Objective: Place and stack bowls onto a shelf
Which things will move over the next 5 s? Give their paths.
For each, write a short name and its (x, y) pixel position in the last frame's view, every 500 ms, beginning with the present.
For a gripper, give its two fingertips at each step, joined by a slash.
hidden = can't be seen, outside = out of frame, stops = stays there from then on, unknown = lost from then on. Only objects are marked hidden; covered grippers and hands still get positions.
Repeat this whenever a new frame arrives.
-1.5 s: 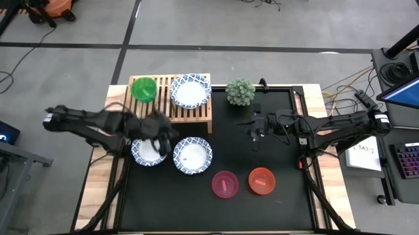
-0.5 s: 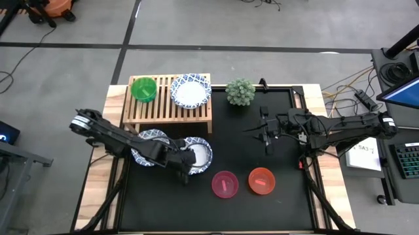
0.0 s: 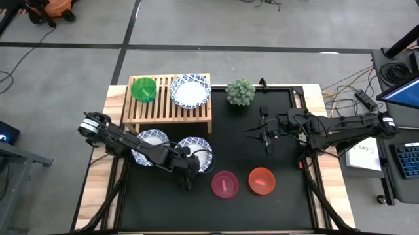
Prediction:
blue patterned paper bowl: (193, 155) (196, 156) (200, 157) (202, 153) (198, 128) (194, 102) (191, 83) (191, 86) (191, 89) stops
left gripper: (188, 173)/(192, 164) (190, 172)/(193, 165) (192, 171)/(194, 166) (193, 165)/(195, 162) (191, 140)/(193, 138) (189, 116)/(191, 113) (188, 97)/(189, 94) (187, 101)/(190, 96) (187, 105)/(191, 98) (186, 127)/(190, 120) (186, 149)/(189, 141)

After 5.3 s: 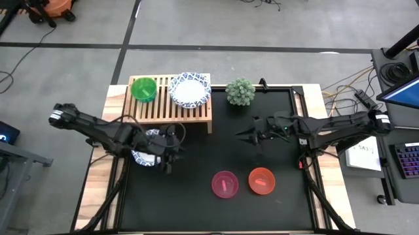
pink plastic bowl: (225, 185) (225, 185) (225, 185) (225, 185) (225, 185) (221, 181) (212, 173) (206, 168) (203, 168) (200, 168) (181, 141)
left gripper: (184, 158)/(186, 151) (181, 159)/(183, 152) (181, 160)/(183, 153) (184, 163)/(186, 156) (187, 166)/(189, 159) (189, 169)/(191, 161) (190, 170)/(192, 162) (191, 171)/(193, 164) (193, 171)/(195, 166) (194, 172)/(196, 169) (175, 146)/(177, 143)
right gripper: (234, 134)/(238, 139) (229, 138)/(231, 142) (232, 147)/(235, 153) (230, 161)/(236, 166) (229, 176)/(237, 178) (225, 182)/(232, 183) (216, 175)/(221, 176) (211, 170)/(215, 171) (210, 167)/(216, 169) (209, 164)/(217, 166) (218, 151)/(224, 155)

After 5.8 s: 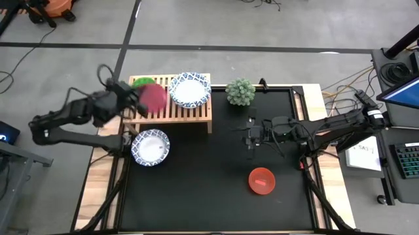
pink plastic bowl: (152, 98) (143, 87) (141, 82) (142, 83) (142, 85) stops
left gripper: (144, 105)/(145, 102) (142, 89)/(143, 86) (143, 82)/(145, 79) (146, 83)/(147, 80) (147, 85)/(148, 81) (148, 85)/(151, 79) (156, 82)/(162, 75) (159, 100)/(164, 92) (167, 131)/(171, 124) (167, 157)/(171, 149) (165, 165)/(168, 158)

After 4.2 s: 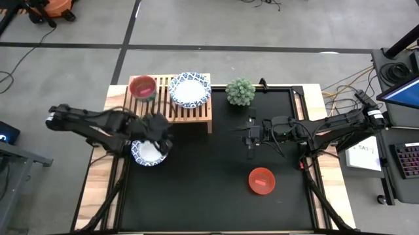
blue patterned paper bowl: (151, 148) (151, 148) (153, 149) (156, 151) (160, 147) (173, 121) (185, 96) (192, 80) stops
left gripper: (171, 145)/(175, 137) (164, 164)/(168, 157) (166, 165)/(168, 159) (167, 165)/(169, 161) (169, 161)/(171, 158) (179, 136)/(180, 134) (188, 112)/(189, 109) (192, 96)/(194, 93) (192, 98)/(194, 93) (187, 100)/(189, 92) (180, 107)/(180, 99)
right gripper: (230, 131)/(234, 136) (231, 131)/(234, 136) (232, 131)/(235, 137) (233, 131)/(235, 137) (234, 131)/(236, 138) (237, 132)/(240, 138) (240, 133)/(243, 139) (242, 134)/(245, 139) (242, 134)/(245, 139) (242, 132)/(244, 137) (235, 117)/(237, 124)

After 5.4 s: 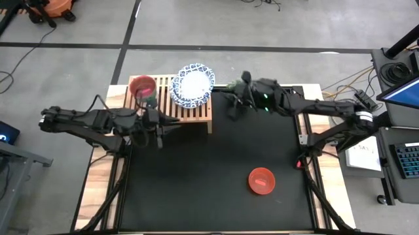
left gripper: (181, 126)/(180, 119) (178, 127)/(177, 120) (179, 128)/(178, 121) (179, 129)/(178, 122) (179, 122)/(178, 115) (178, 115)/(178, 108) (177, 108)/(177, 101) (177, 132)/(178, 125) (177, 156)/(179, 150) (180, 167)/(182, 161) (185, 170)/(187, 164)
right gripper: (219, 91)/(221, 97) (208, 72)/(209, 80) (204, 78)/(207, 81) (204, 67)/(209, 76) (209, 80)/(213, 88) (215, 94)/(218, 101) (220, 108)/(223, 113) (230, 138)/(235, 142) (240, 169)/(248, 171) (246, 181)/(253, 182) (248, 181)/(252, 182)

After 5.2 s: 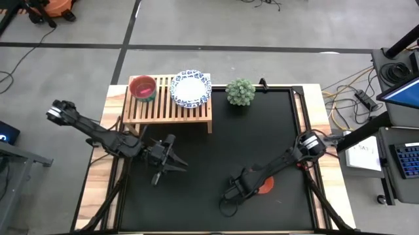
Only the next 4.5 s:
orange plastic bowl: (261, 181) (226, 179) (204, 177) (199, 175) (199, 178) (200, 178) (200, 178) (196, 168) (175, 143) (159, 123)
left gripper: (187, 171)/(189, 165) (191, 171)/(192, 166) (192, 172)/(193, 166) (190, 171)/(191, 165) (190, 173)/(191, 166) (192, 183)/(194, 175) (193, 184)/(194, 181) (190, 176)/(190, 174) (171, 151)/(170, 149) (156, 131)/(155, 129)
right gripper: (249, 181)/(252, 182) (223, 180)/(225, 182) (207, 178)/(209, 180) (206, 174)/(208, 176) (208, 176)/(210, 178) (209, 176)/(211, 178) (208, 177)/(213, 178) (206, 175)/(216, 174) (214, 167)/(223, 169) (221, 161)/(229, 164)

